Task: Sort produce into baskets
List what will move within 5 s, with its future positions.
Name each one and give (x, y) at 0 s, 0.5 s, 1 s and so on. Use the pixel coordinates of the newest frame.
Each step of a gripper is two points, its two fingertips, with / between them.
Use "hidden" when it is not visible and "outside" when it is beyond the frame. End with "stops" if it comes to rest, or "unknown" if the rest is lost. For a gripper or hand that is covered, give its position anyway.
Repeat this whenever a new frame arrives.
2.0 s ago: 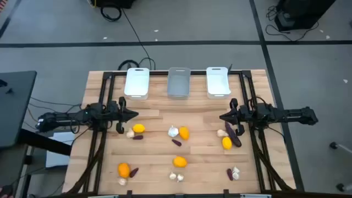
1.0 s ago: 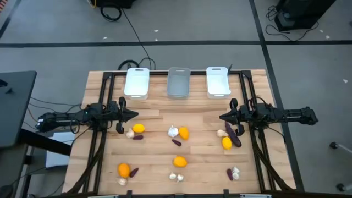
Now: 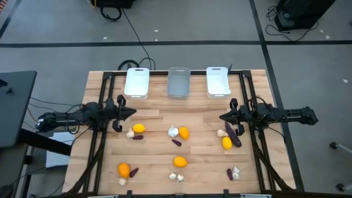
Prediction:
yellow lemon: (139, 128) (139, 128) (139, 128) (139, 128) (139, 128) (139, 128) (139, 128) (139, 127) (141, 125) (140, 109) (138, 89)
robot's left gripper: (137, 111)/(136, 112) (130, 106)/(130, 107) (132, 98)/(132, 99) (143, 100)/(142, 102) (144, 101)/(143, 105) (145, 113)/(146, 117) (137, 116)/(140, 123) (138, 119)/(140, 130) (139, 122)/(140, 131) (143, 119)/(145, 125) (139, 88)/(143, 94)
robot's right gripper: (219, 118)/(219, 116) (219, 118)/(219, 116) (227, 97)/(227, 96) (220, 99)/(220, 98) (217, 76)/(217, 76) (203, 87)/(203, 87) (187, 110)/(190, 107) (183, 117)/(188, 109) (183, 119)/(187, 111) (183, 117)/(187, 112) (183, 115)/(188, 110)

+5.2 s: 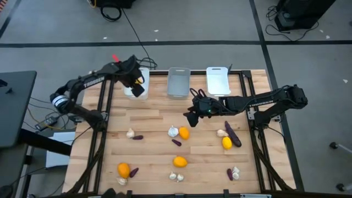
orange citrus fruit: (184, 133) (184, 133) (184, 133) (184, 133) (184, 133) (184, 133) (184, 133) (188, 130) (193, 127) (182, 99) (161, 75)
robot's left gripper: (134, 84)/(139, 89) (133, 85)/(138, 90) (131, 78)/(138, 86) (149, 83)/(155, 91) (176, 111)/(175, 121) (187, 124)/(183, 133) (189, 124)/(183, 134) (189, 127)/(182, 135) (190, 123)/(187, 130) (179, 95)/(179, 101) (158, 70)/(160, 76)
robot's right gripper: (183, 114)/(188, 109) (183, 112)/(188, 108) (183, 113)/(188, 109) (186, 115)/(190, 110) (198, 126)/(202, 120) (211, 130)/(215, 124) (213, 130)/(219, 124) (211, 130)/(217, 124) (211, 129)/(217, 123) (210, 127)/(216, 122) (210, 124)/(216, 119)

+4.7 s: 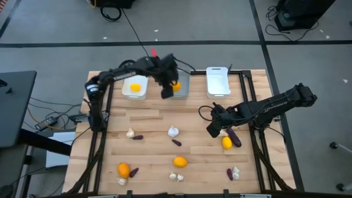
yellow lemon: (135, 87) (135, 87) (131, 91) stops
orange citrus fruit: (175, 86) (152, 68) hidden hidden hidden (131, 84) stops
robot's left gripper: (171, 84)/(172, 90) (147, 70)/(151, 75) (134, 81)/(139, 85) (129, 79)/(135, 83) (130, 77)/(137, 82) (154, 86)/(156, 93) (170, 114)/(169, 123) (183, 141)/(183, 150) (184, 155)/(182, 164) (182, 154)/(180, 168) (181, 156)/(180, 167)
robot's right gripper: (210, 127)/(216, 121) (209, 123)/(216, 117) (208, 120)/(215, 115) (205, 119)/(212, 114) (203, 118)/(209, 114) (190, 114)/(195, 111) (194, 119)/(199, 113) (208, 133)/(212, 126) (212, 141)/(216, 133) (215, 146)/(219, 138) (213, 148)/(217, 140)

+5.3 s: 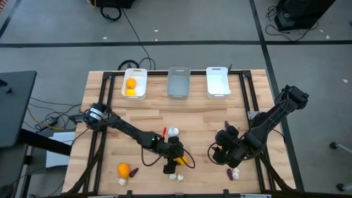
orange citrus fruit: (180, 160) (184, 141) (178, 108) (157, 84) (143, 81) (141, 84) stops
robot's left gripper: (181, 155)/(181, 163) (185, 139)/(186, 146) (179, 103)/(181, 109) (156, 76)/(159, 82) (137, 77)/(142, 82) (134, 75)/(141, 82) (138, 79)/(143, 86) (133, 114)/(135, 123) (126, 145)/(134, 149) (117, 160)/(129, 162) (116, 165)/(128, 167)
robot's right gripper: (212, 148)/(217, 140) (211, 146)/(216, 138) (213, 139)/(220, 135) (210, 130)/(218, 127) (205, 126)/(212, 123) (202, 125)/(210, 121) stops

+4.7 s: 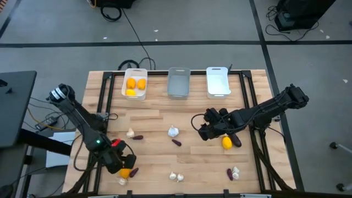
large orange citrus fruit: (124, 170) (124, 170) (124, 173) (125, 159) (127, 142) (129, 120) (132, 98) (134, 92) (136, 96) (137, 96) (137, 93)
robot's left gripper: (118, 165)/(131, 167) (118, 167)/(130, 169) (120, 168)/(130, 170) (120, 162)/(129, 164) (125, 129)/(133, 132) (132, 99)/(140, 102) (137, 85)/(143, 89) (136, 86)/(142, 91) (137, 84)/(145, 90) (137, 76)/(146, 82) (133, 69)/(143, 73)
robot's right gripper: (201, 126)/(208, 120) (202, 127)/(208, 121) (201, 127)/(208, 121) (201, 127)/(208, 121) (201, 126)/(208, 121) (200, 125)/(208, 121) (200, 122)/(208, 119) (200, 117)/(207, 115) (199, 117)/(207, 115) (199, 120)/(207, 118) (199, 121)/(207, 118)

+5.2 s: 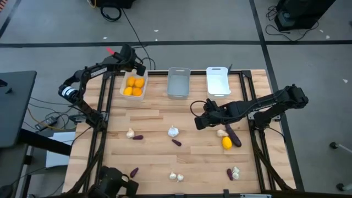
yellow lemon: (227, 143) (227, 143) hidden hidden (211, 140) (205, 134) (197, 126) (190, 119) (181, 105) (143, 84) (132, 79)
robot's left gripper: (131, 65)/(141, 69) (147, 67)/(155, 73) (167, 86)/(173, 95) (171, 97)/(175, 107) (173, 104)/(177, 115) (181, 115)/(185, 121) (189, 117)/(192, 122) (189, 115)/(191, 119) (184, 103)/(186, 105) (153, 84)/(156, 86) (132, 73)/(137, 75)
robot's right gripper: (200, 122)/(207, 119) (214, 144)/(221, 140) (220, 143)/(229, 140) (223, 144)/(231, 142) (213, 144)/(218, 141) (198, 136)/(201, 131) (189, 125)/(193, 120) (186, 122)/(189, 116) (186, 127)/(192, 120) (193, 129)/(200, 123) (193, 124)/(199, 119)

